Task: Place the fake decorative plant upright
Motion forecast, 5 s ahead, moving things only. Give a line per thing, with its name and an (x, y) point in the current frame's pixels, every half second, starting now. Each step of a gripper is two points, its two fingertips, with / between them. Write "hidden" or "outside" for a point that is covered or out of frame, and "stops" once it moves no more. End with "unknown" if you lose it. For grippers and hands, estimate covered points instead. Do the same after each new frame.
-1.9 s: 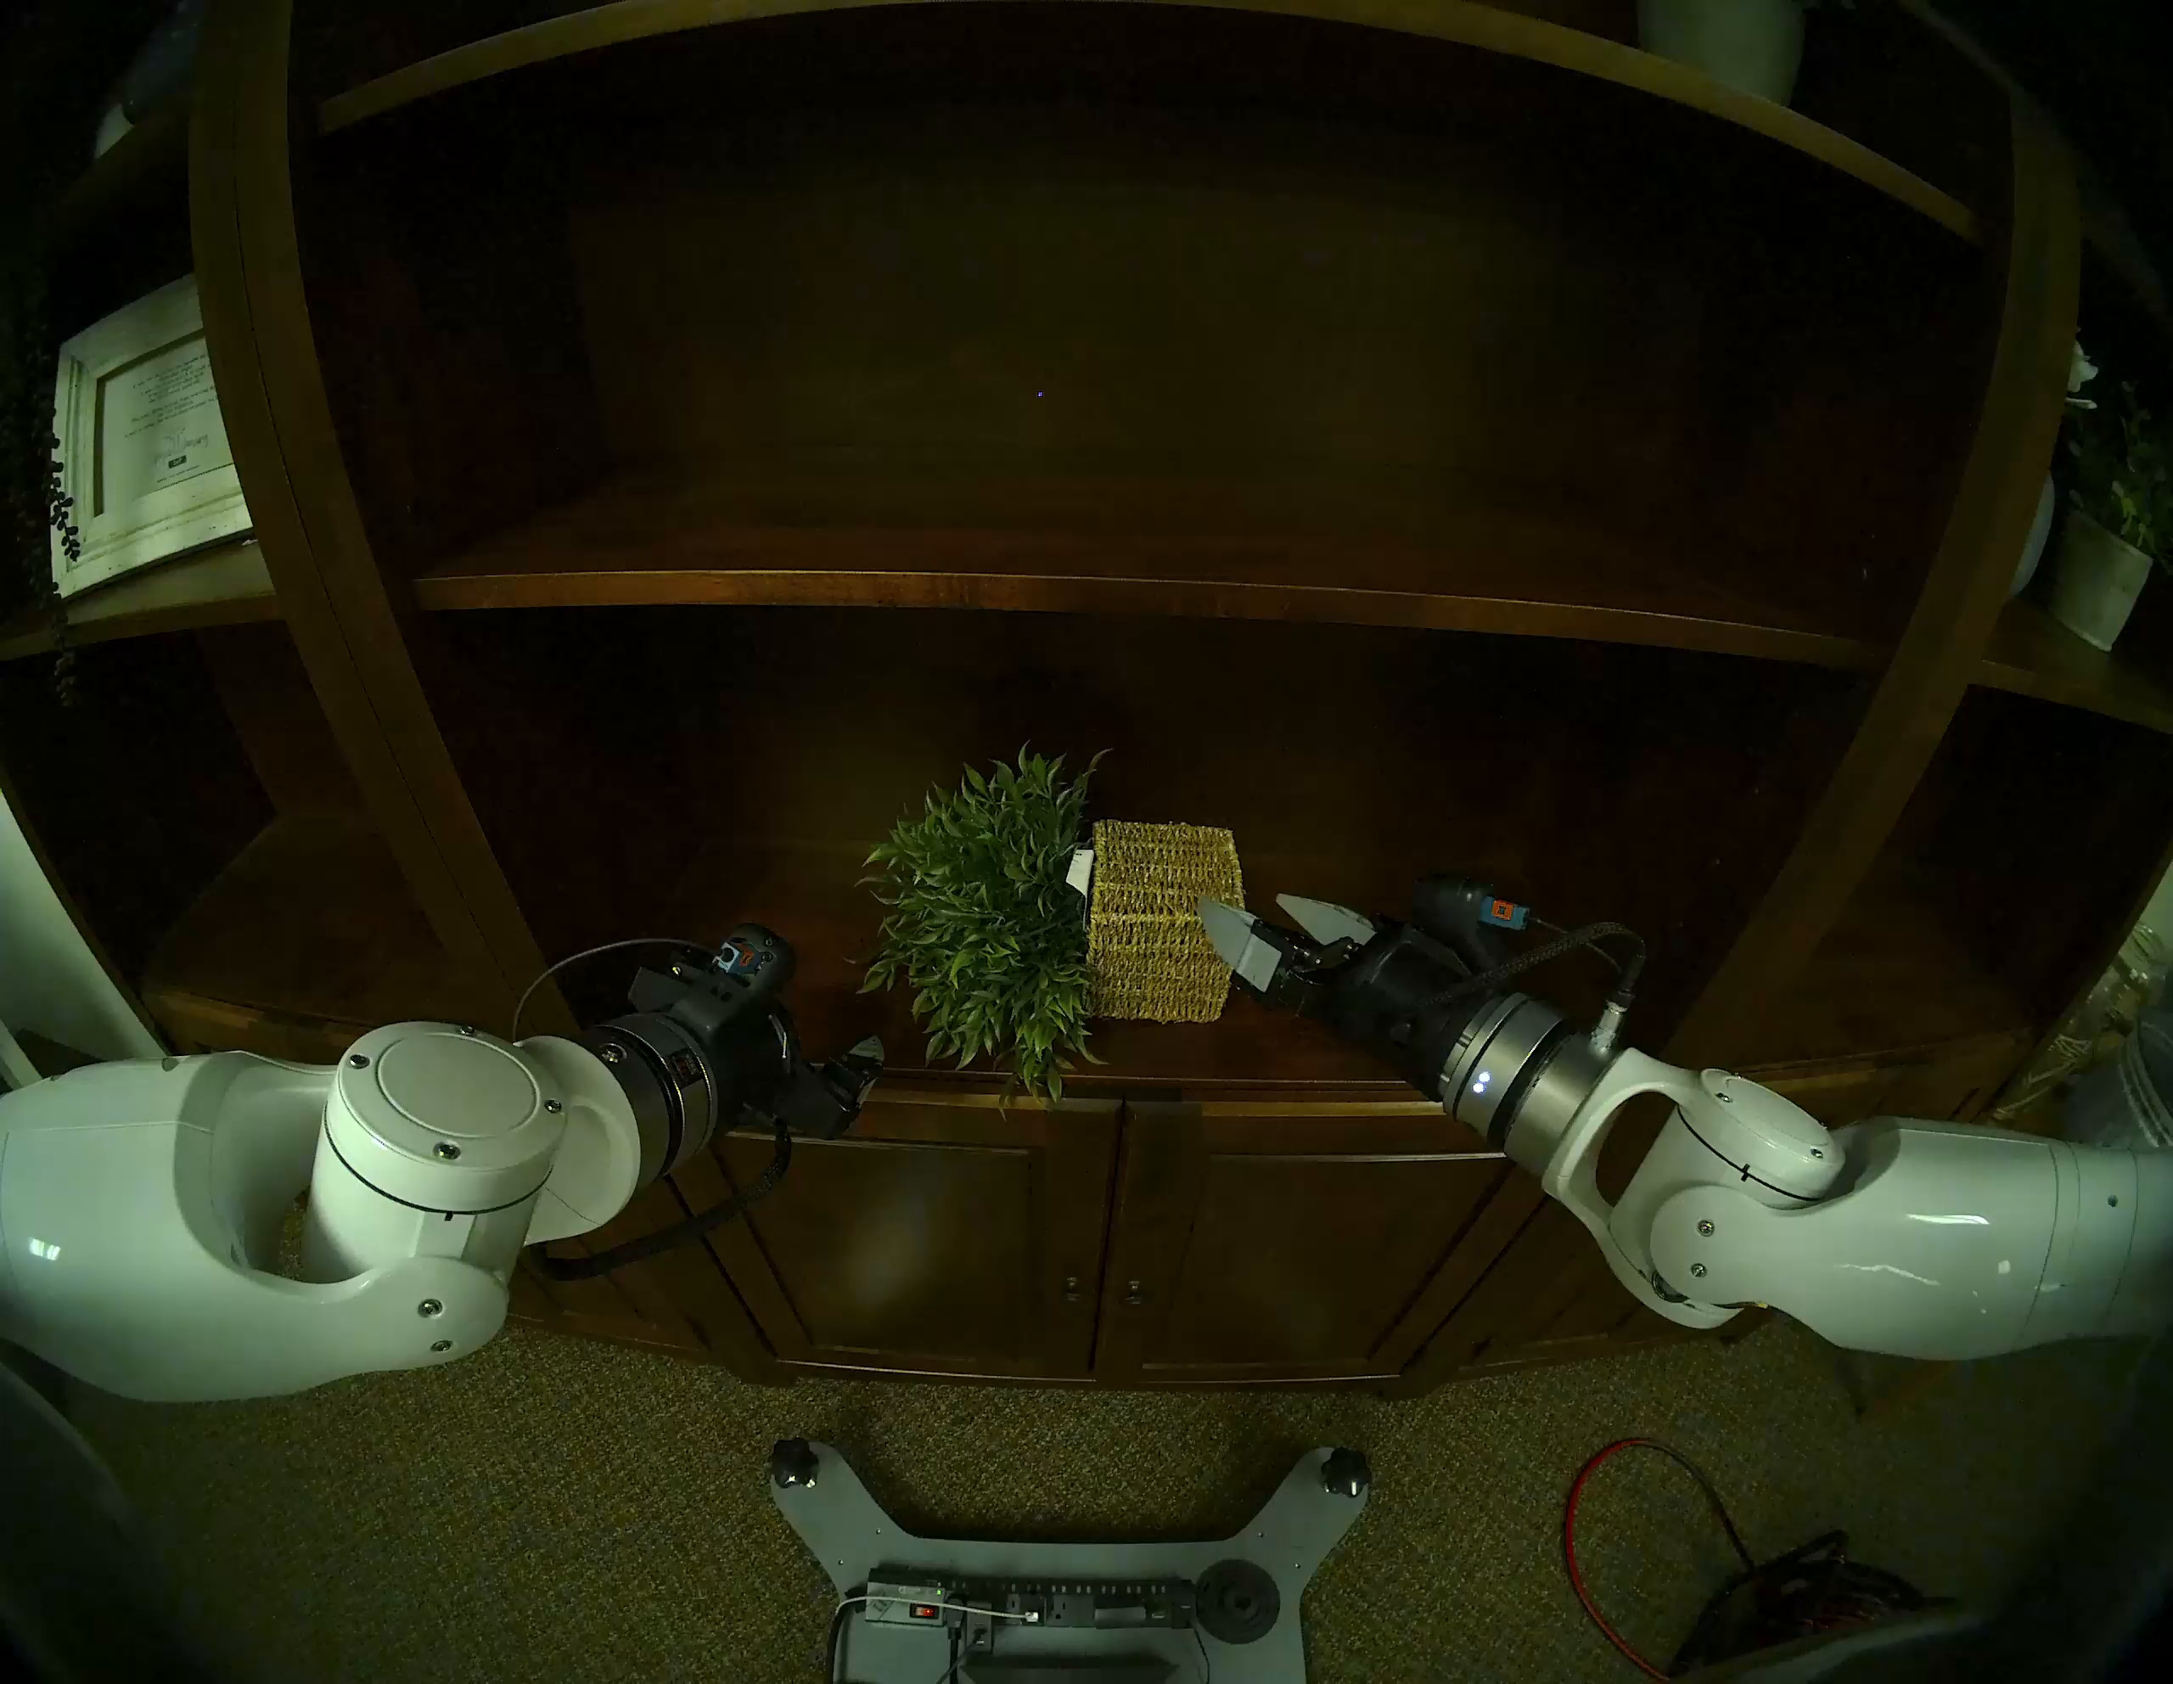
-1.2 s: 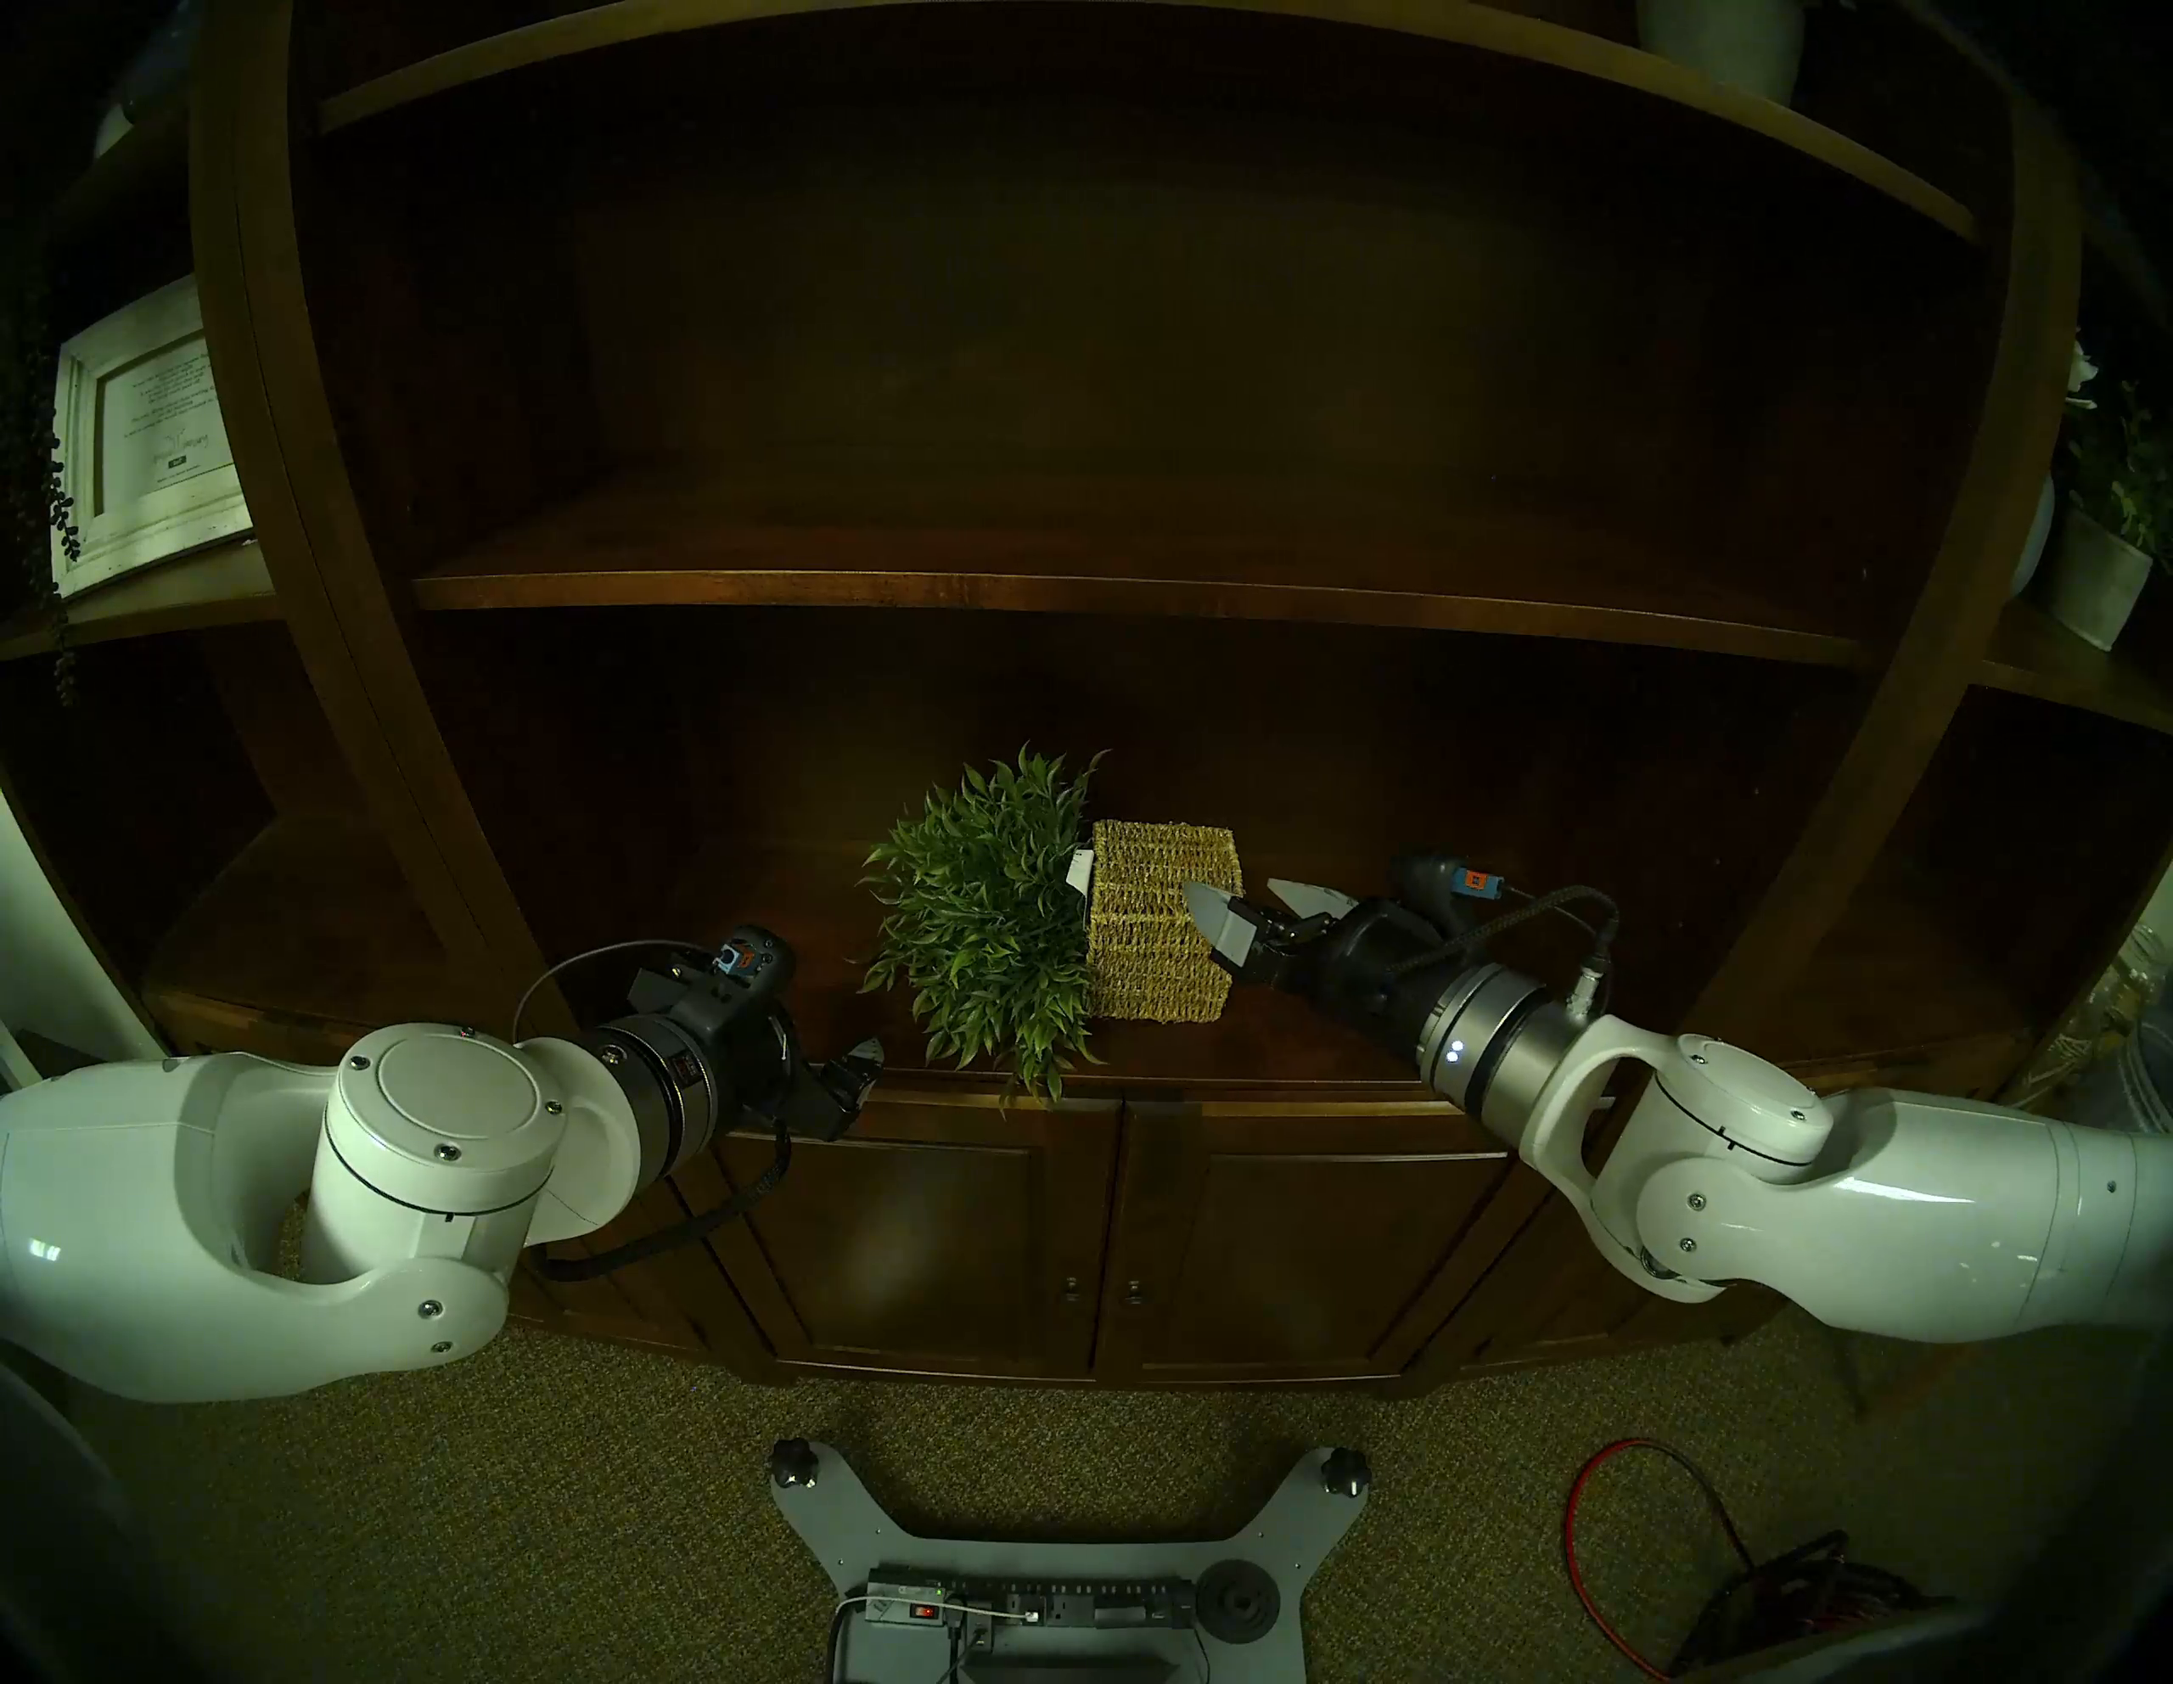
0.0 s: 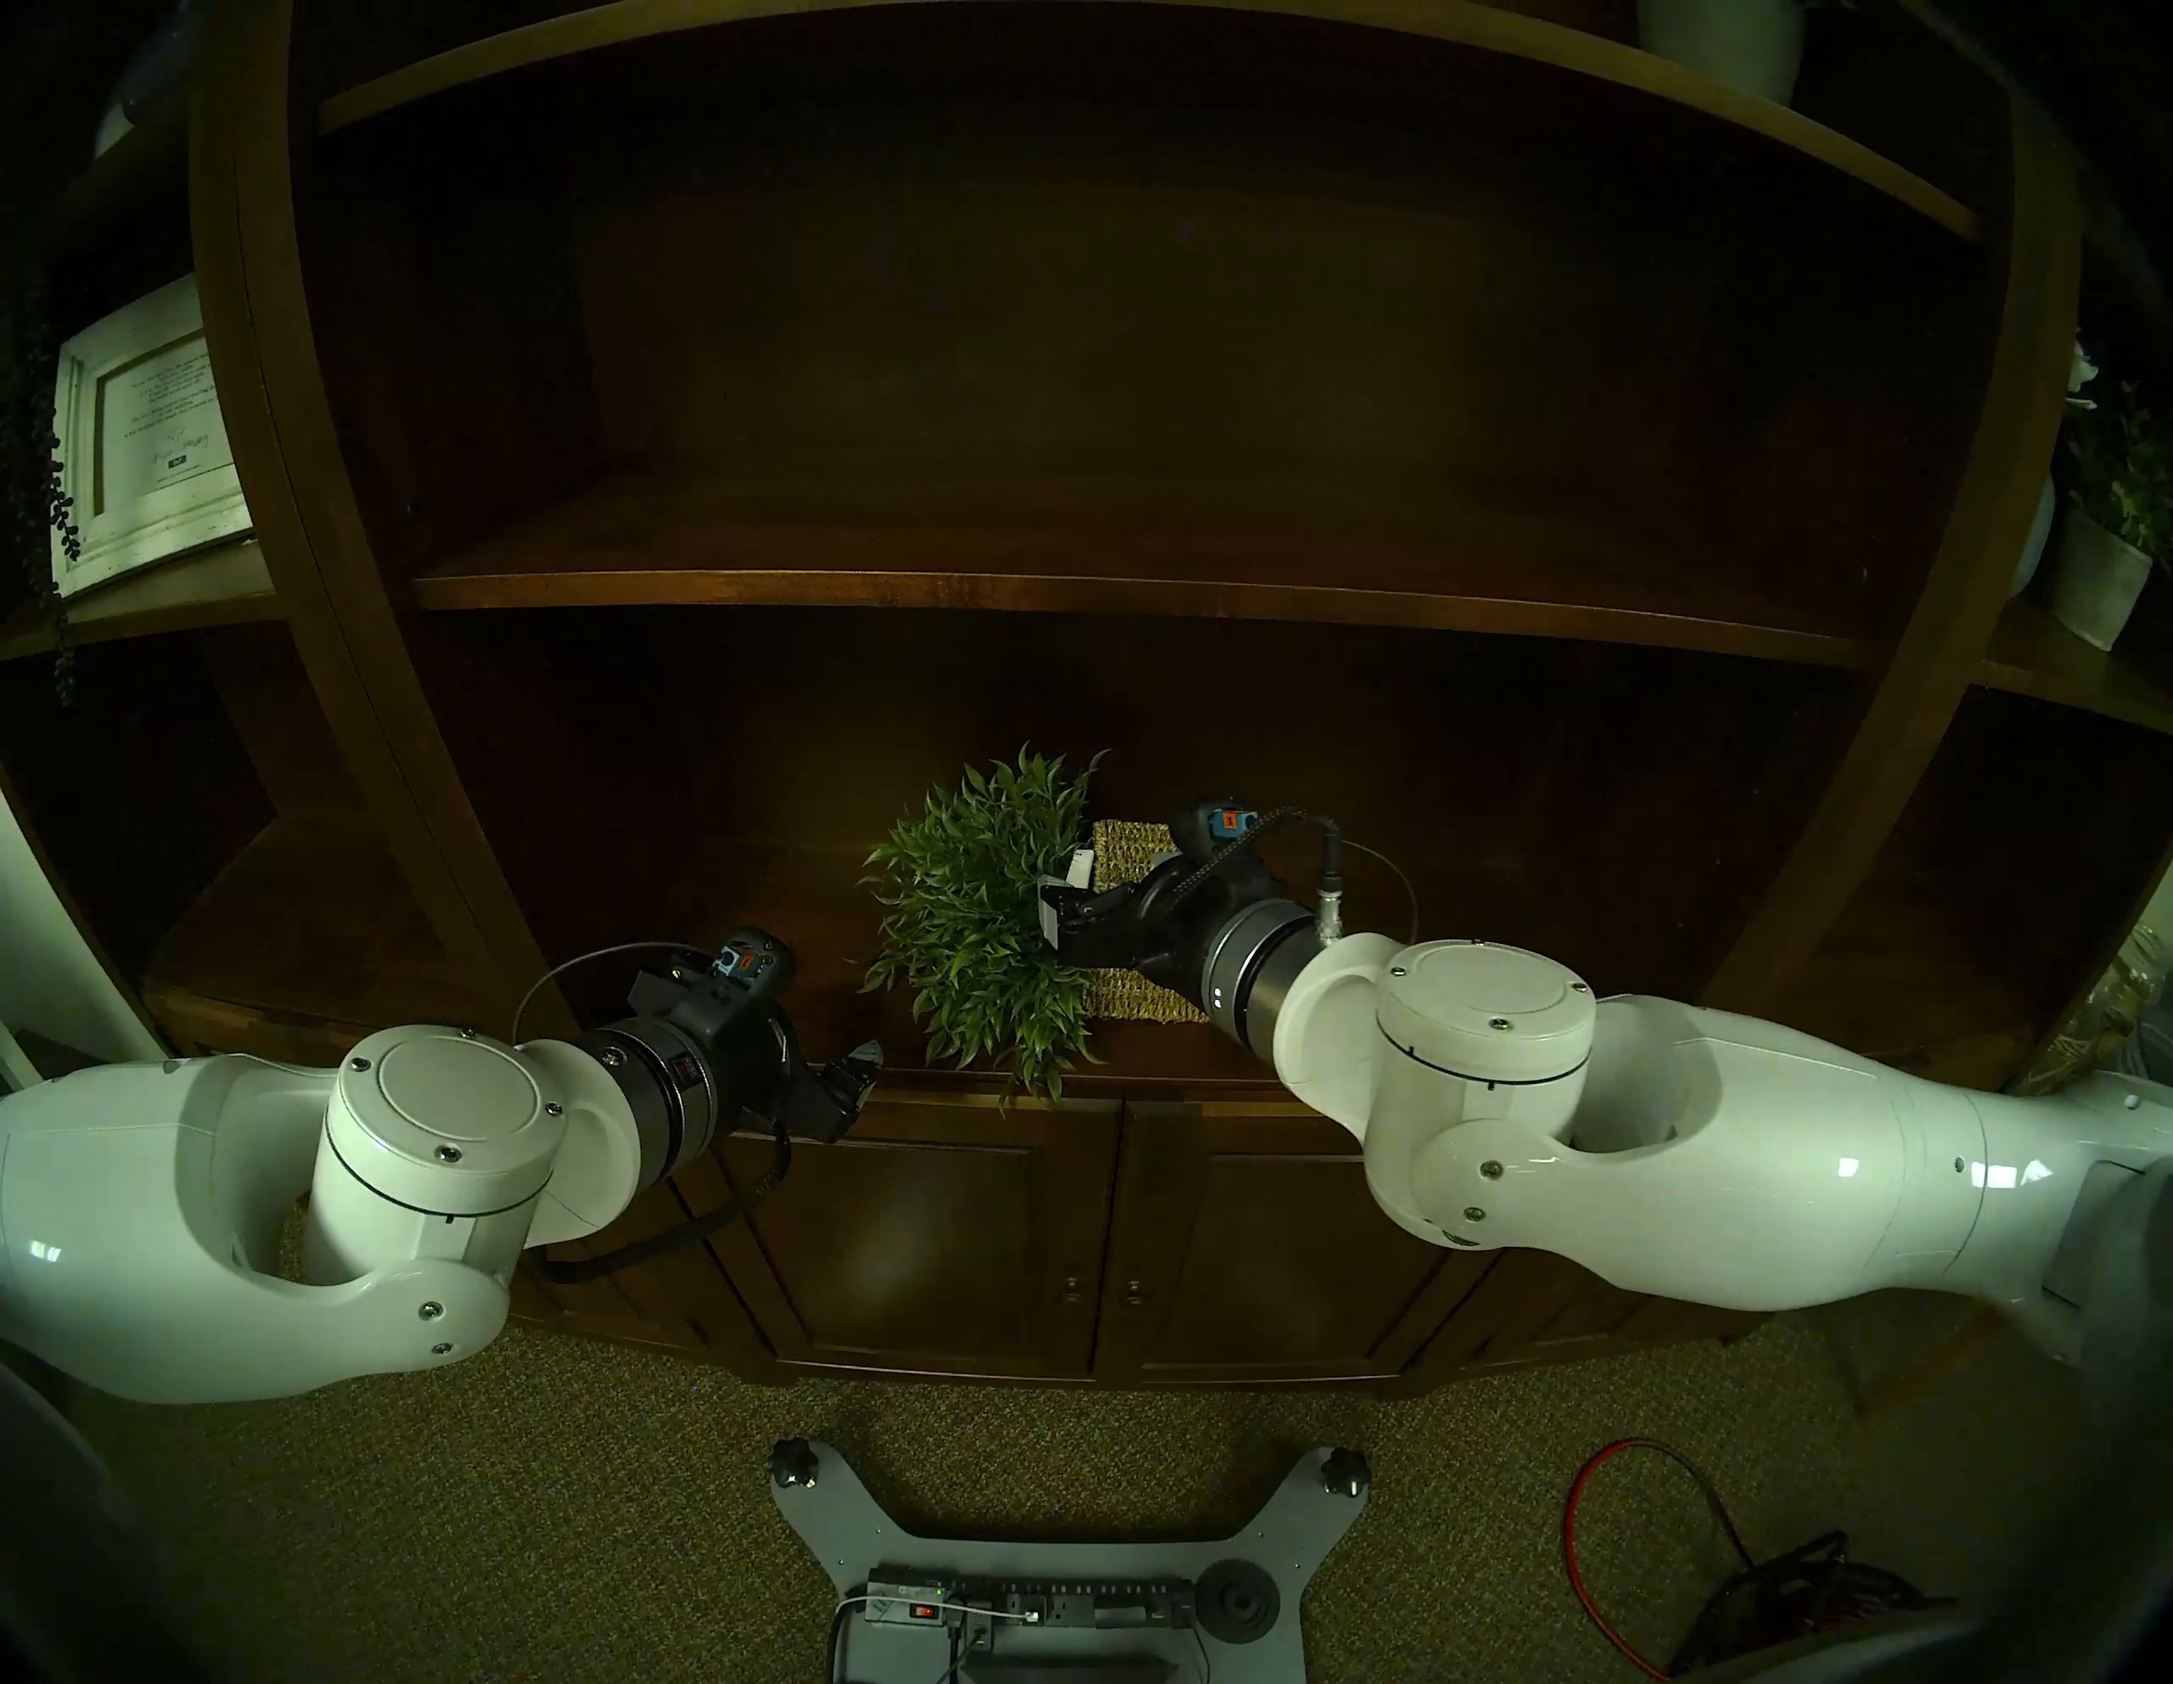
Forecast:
robot's right gripper: (1178, 875)/(1072, 899) (1185, 873)/(1074, 900) (1174, 896)/(1060, 922) (1174, 901)/(1062, 930) (1167, 887)/(1056, 916) (1165, 874)/(1058, 907) (1145, 857)/(1043, 899) (1106, 863)/(1009, 917) (1135, 849)/(1041, 904) (1152, 865)/(1064, 924) (1167, 847)/(1083, 908)

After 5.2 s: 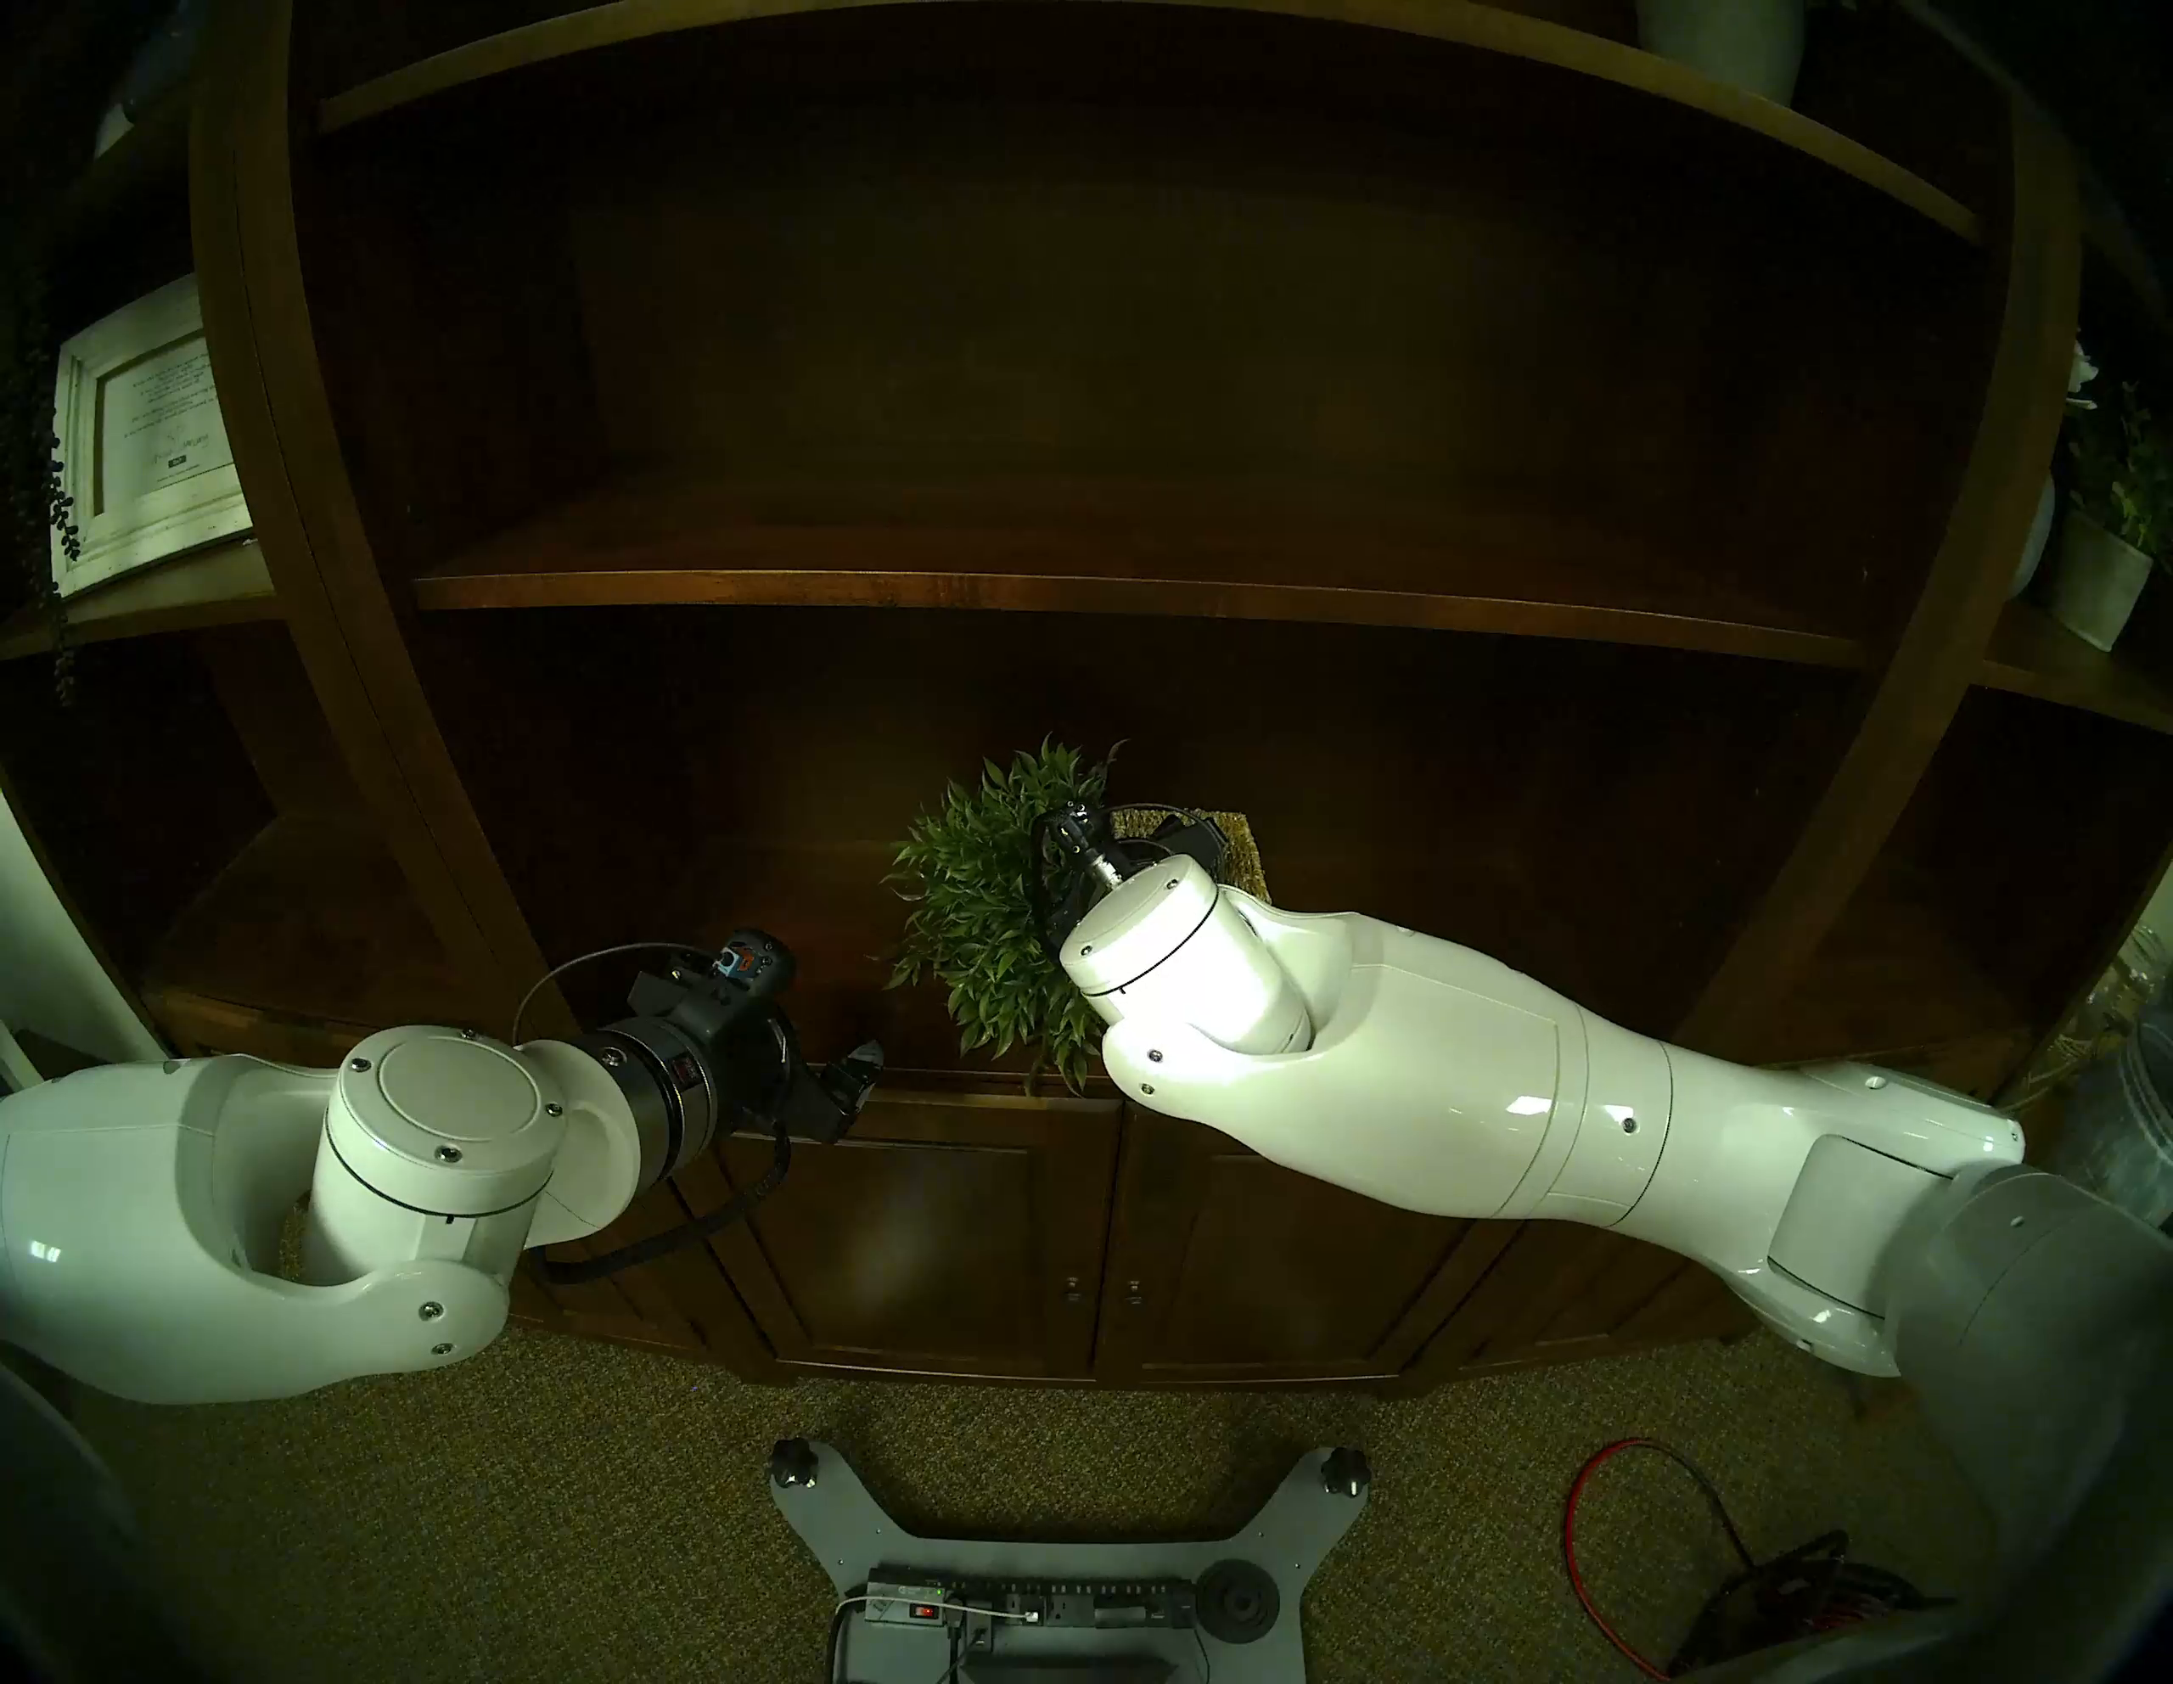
fake green plant in woven basket: (1076, 910) (1080, 910) (1093, 903) (1114, 889) (1142, 889) (1169, 889) (1198, 886) (1229, 869) (1260, 852) (1268, 824) (1279, 839)
robot's right gripper: (1163, 845)/(1080, 908) (1159, 845)/(1106, 886) (1156, 855)/(1147, 863) (1175, 844)/(1173, 846) (1207, 800)/(1204, 801) (1264, 795)/(1262, 796) (1314, 853)/(1311, 853) (1358, 845)/(1355, 845) (1376, 812)/(1373, 812) (1395, 771)/(1392, 770) (1402, 791)/(1400, 789)

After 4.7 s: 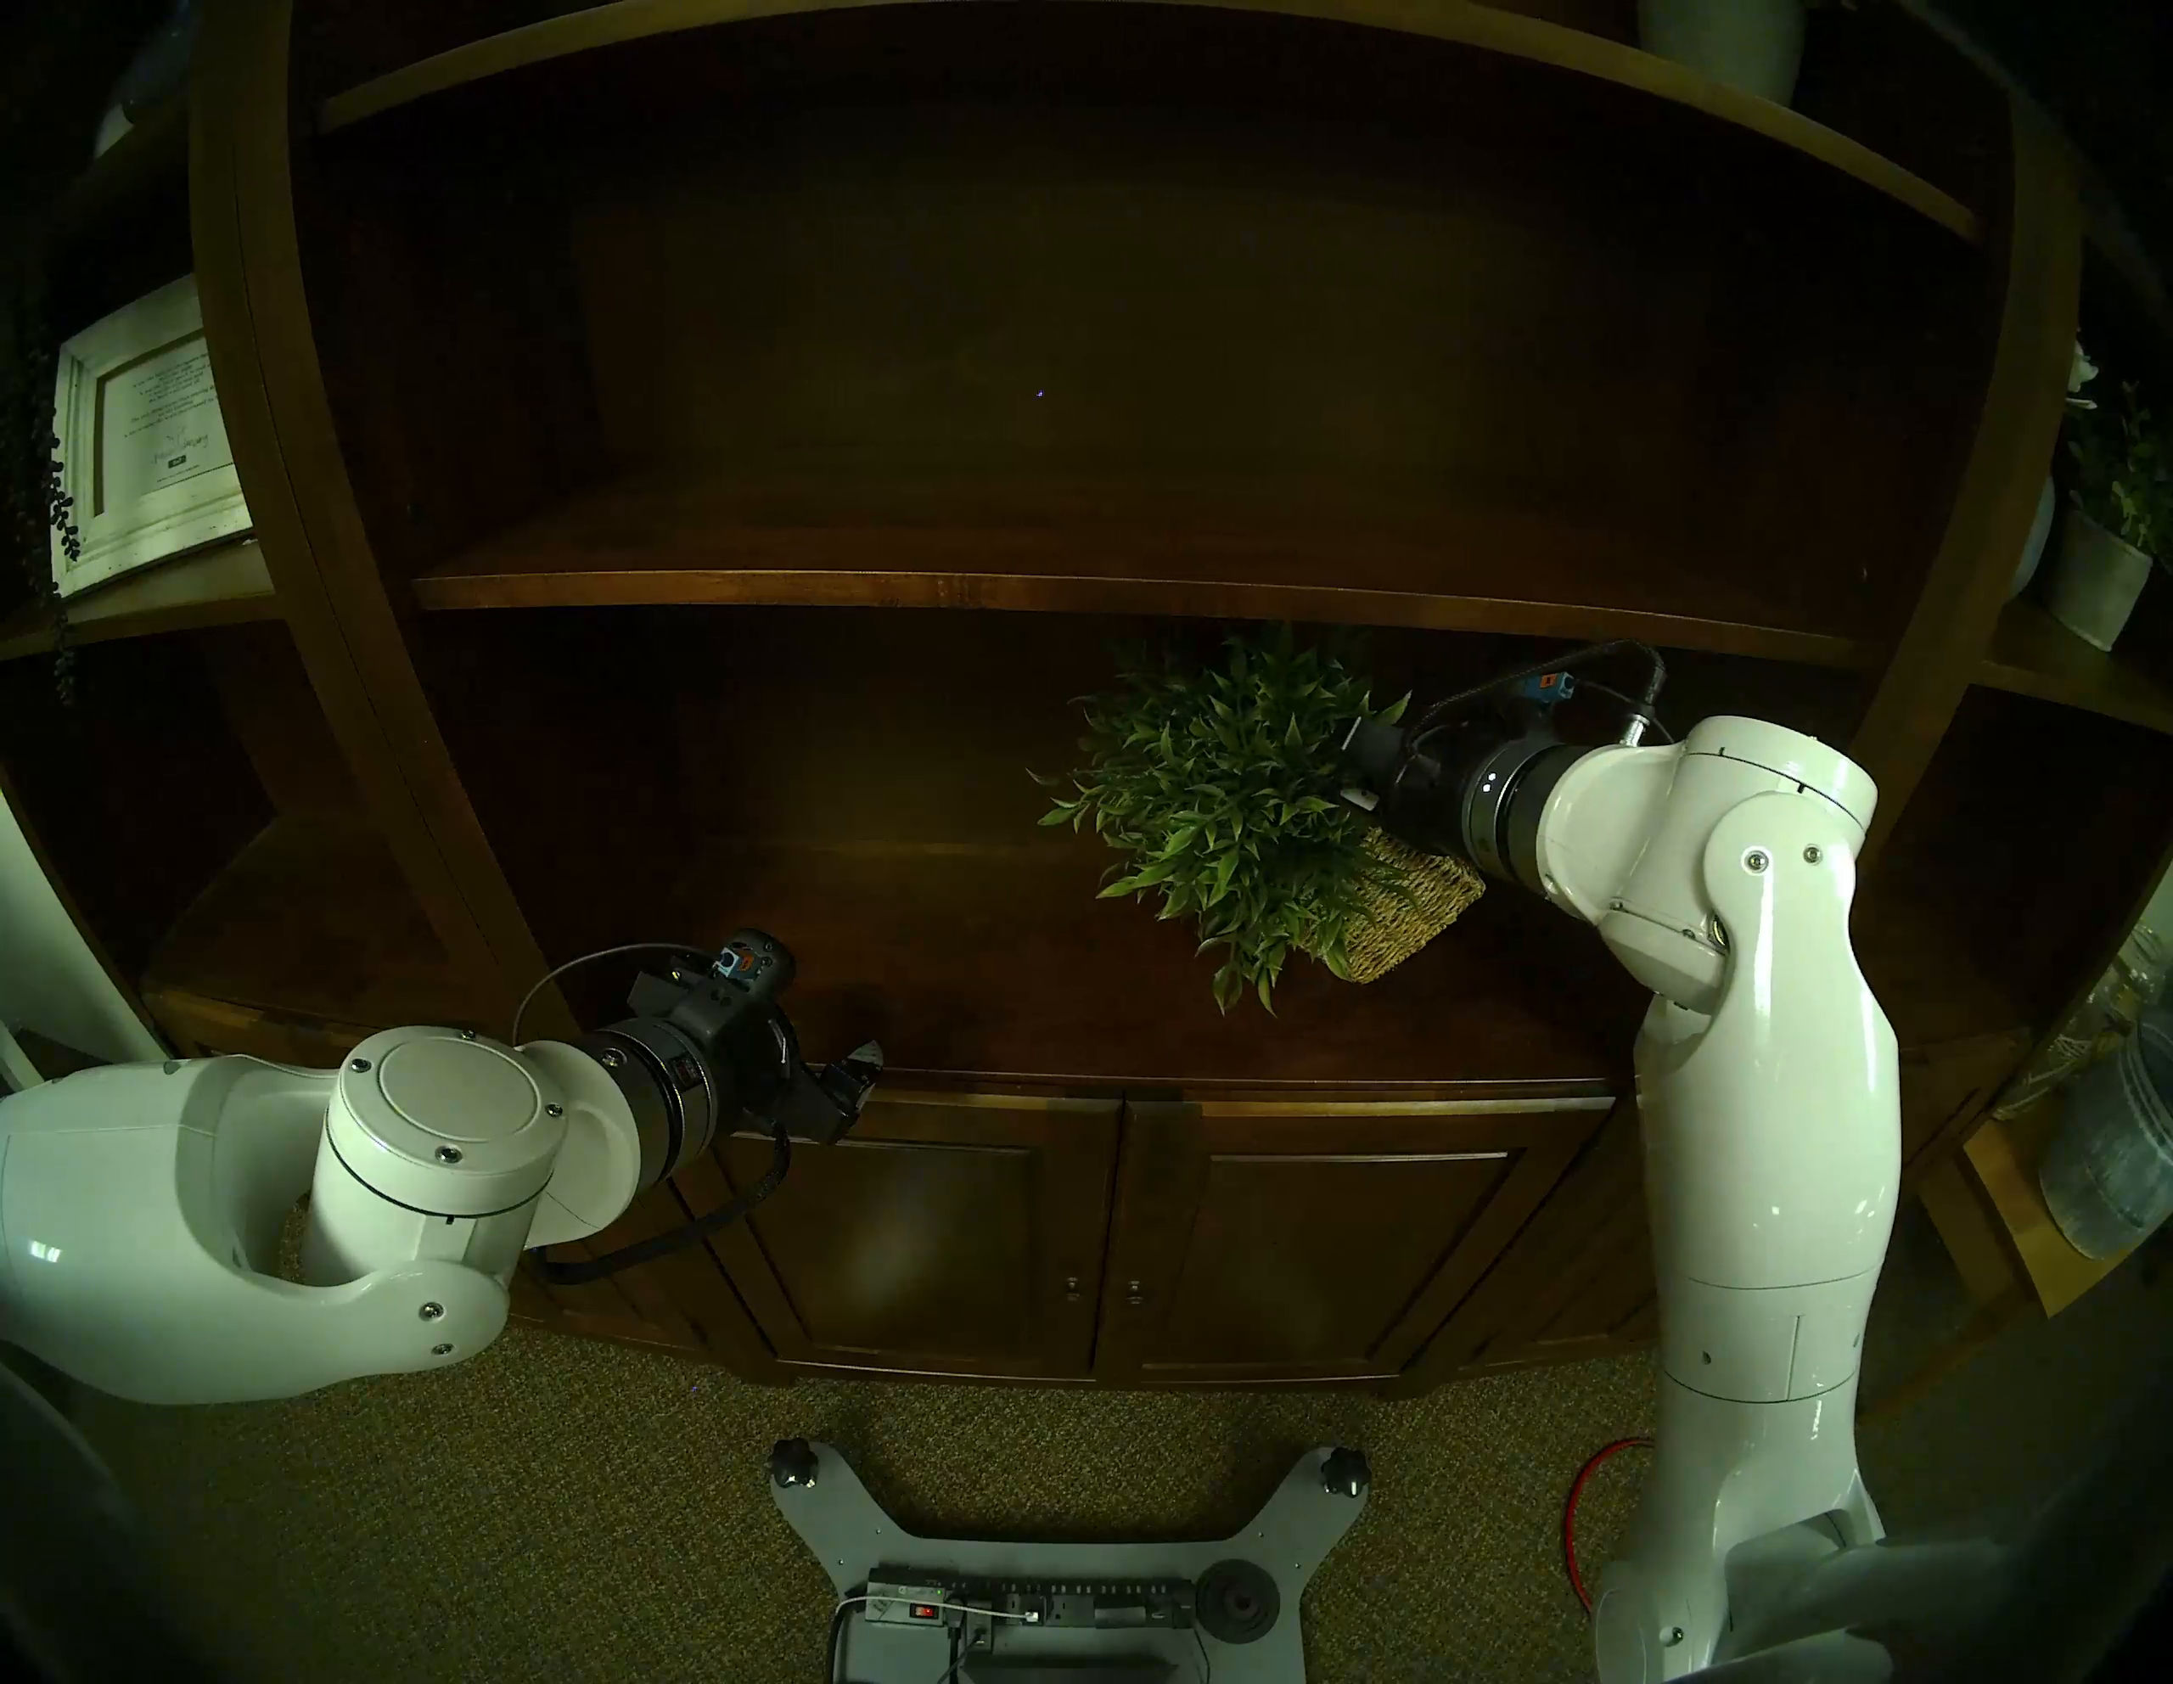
fake green plant in woven basket: (1266, 815) (1287, 856) (1288, 859) (1290, 862) (1292, 856) (1293, 847) (1294, 832) (1285, 820) (1275, 813) (1260, 812) (1218, 839)
robot's left gripper: (749, 990)/(847, 1055) (749, 990)/(847, 1055) (749, 989)/(847, 1055) (749, 989)/(847, 1055) (754, 921)/(852, 979) (827, 867)/(918, 908) (914, 889)/(997, 922) (1013, 921)/(1089, 968) (1034, 969)/(1102, 1034) (1020, 971)/(1088, 1035) (1025, 952)/(1099, 1007)
robot's right gripper: (1395, 773)/(1392, 772) (1406, 808)/(1404, 807) (1408, 828)/(1406, 826) (1412, 827)/(1410, 826) (1417, 826)/(1416, 824) (1421, 816)/(1419, 814) (1422, 796)/(1420, 794) (1417, 780)/(1416, 778) (1410, 774)/(1409, 772) (1402, 757)/(1400, 755) (1362, 791)/(1360, 789)

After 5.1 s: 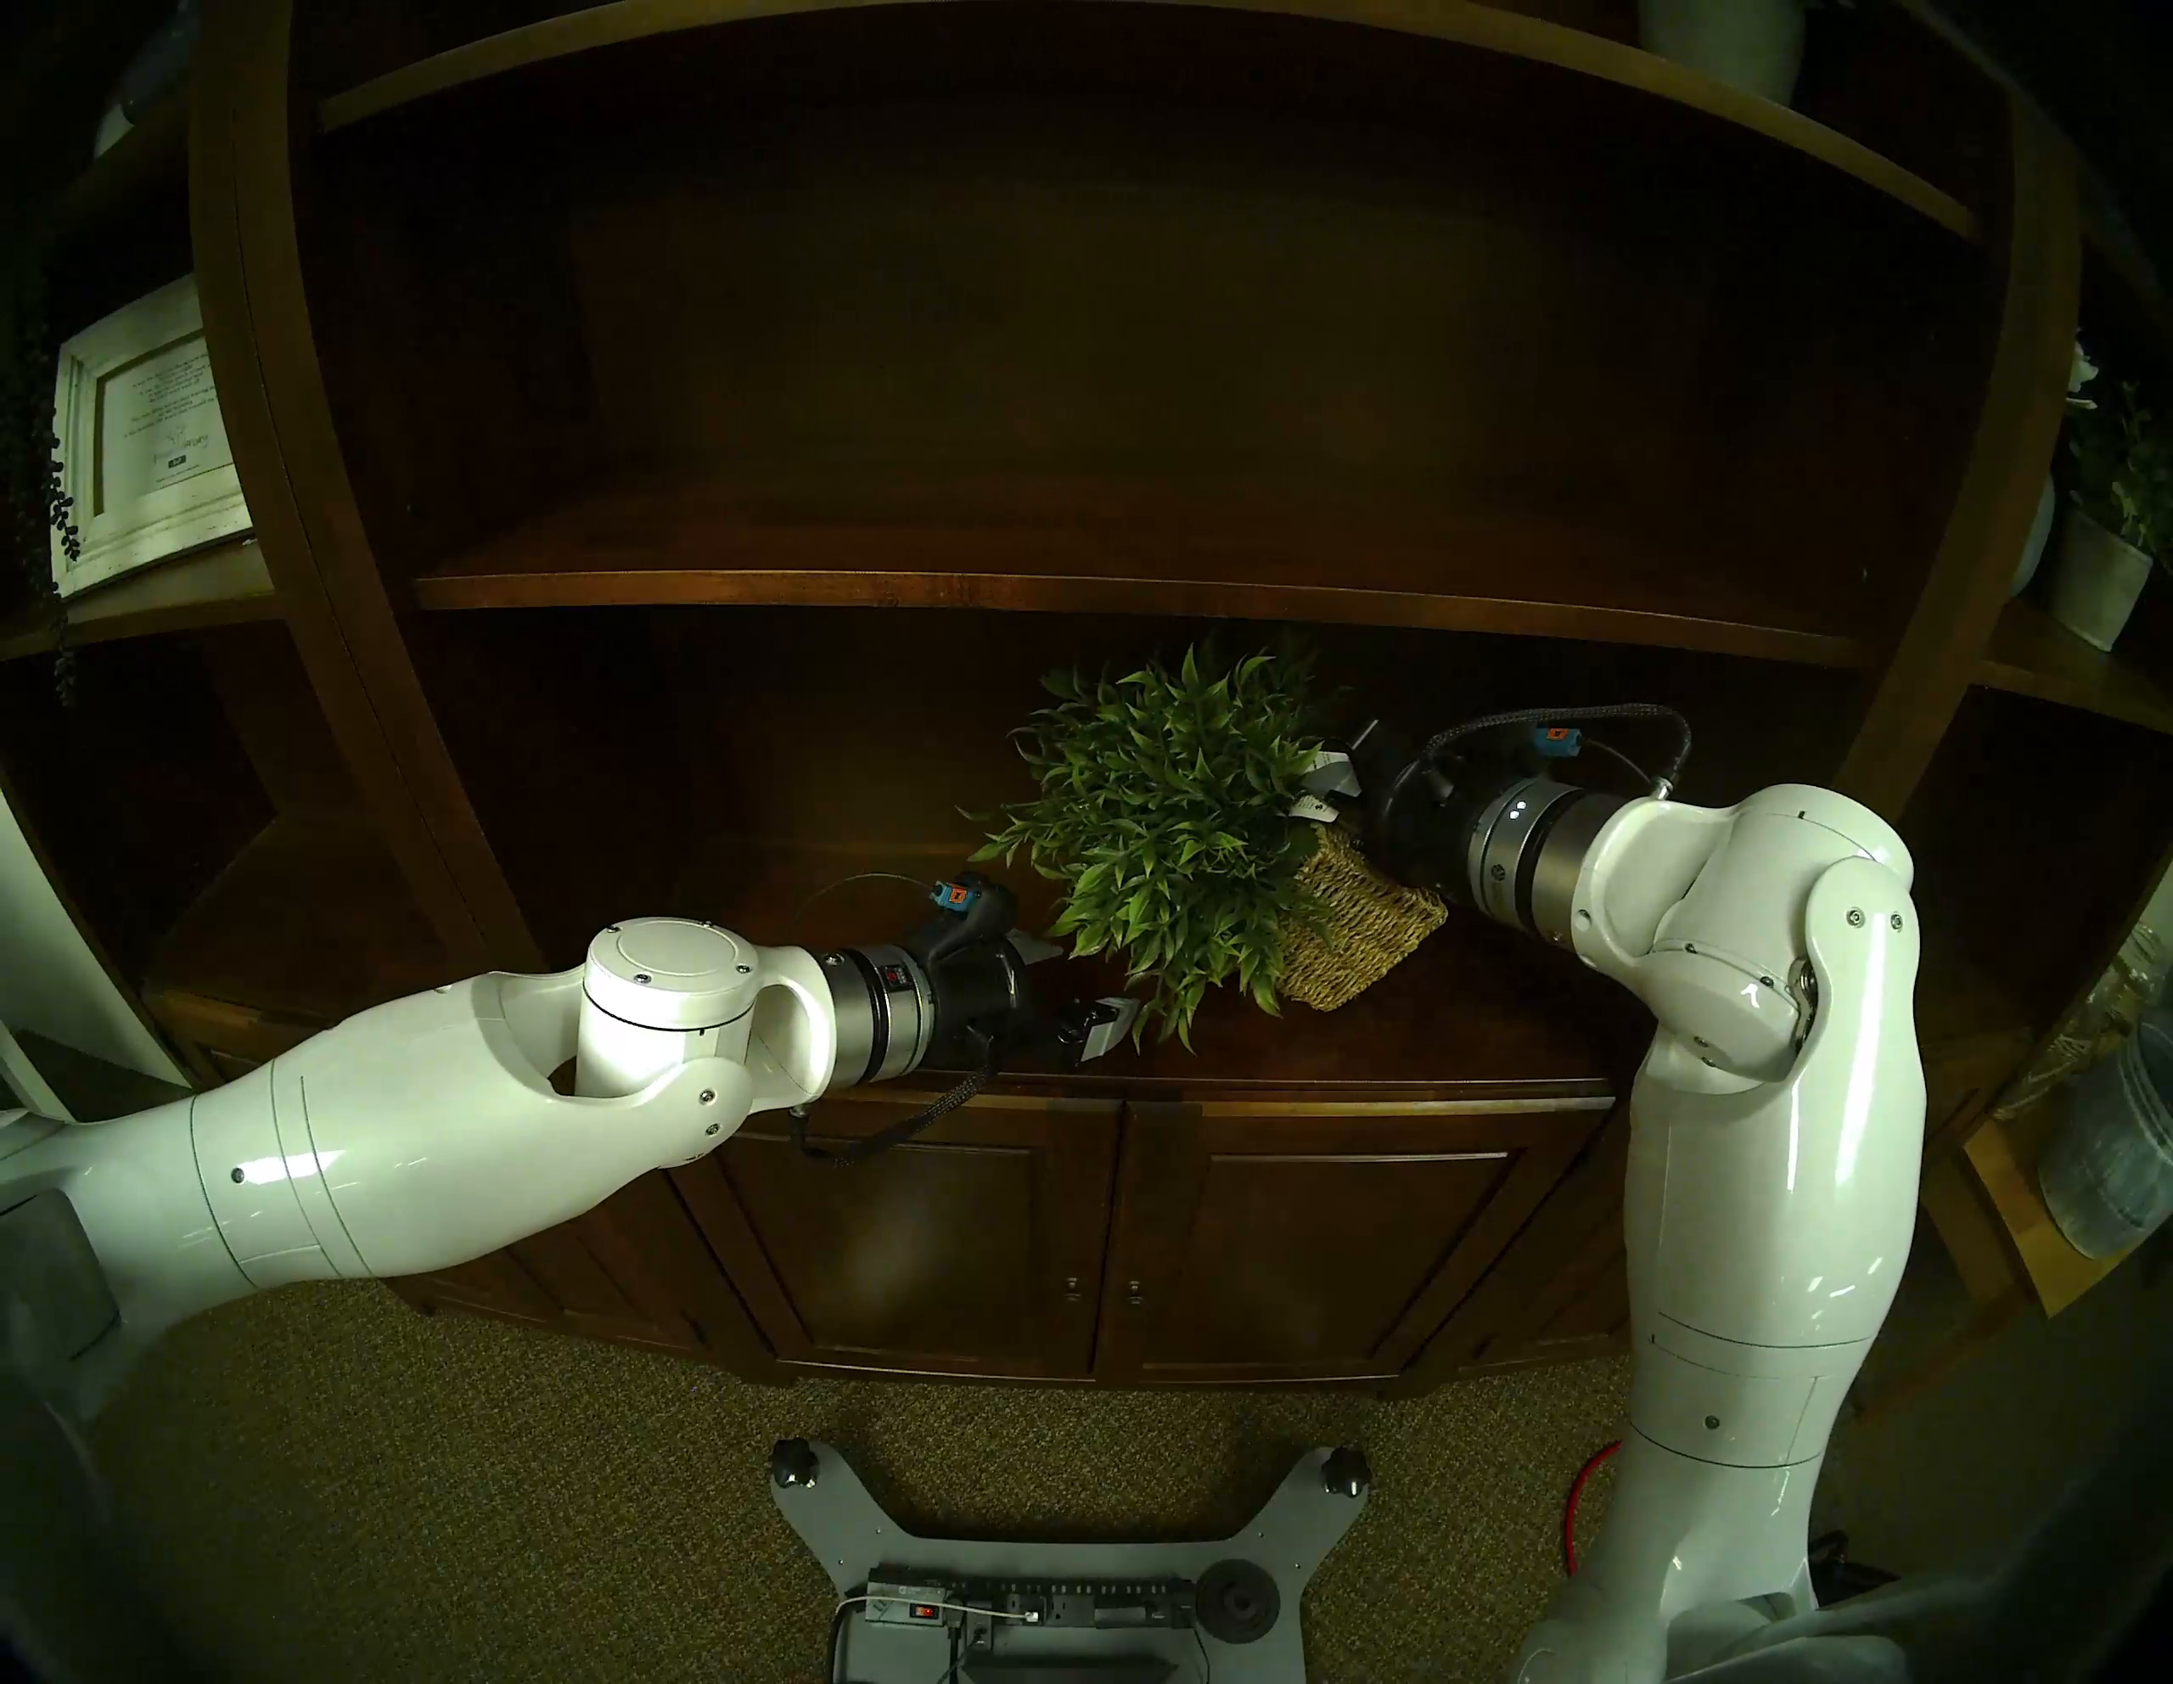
fake green plant in woven basket: (1209, 845) (1185, 856) (1194, 854) (1203, 853) (1203, 854) (1187, 858) (1171, 862) stops
robot's left gripper: (1027, 951)/(1101, 1005) (1019, 922)/(1091, 969) (1039, 845)/(1113, 885) (1041, 800)/(1117, 831) (1047, 750)/(1125, 777) (1034, 760)/(1110, 789) (994, 798)/(1069, 837) (974, 793)/(1049, 832) (931, 794)/(1004, 840) (861, 792)/(934, 848) (783, 771)/(855, 833)
robot's right gripper: (1350, 799)/(1348, 797) (1332, 811)/(1330, 809) (1332, 835)/(1330, 833) (1300, 866)/(1298, 864) (1277, 884)/(1276, 881) (1246, 900)/(1244, 899) (1230, 921)/(1228, 918) (1268, 951)/(1199, 889) (1266, 949)/(1195, 887) (1287, 972)/(1214, 911) (1293, 1051)/(1215, 993)

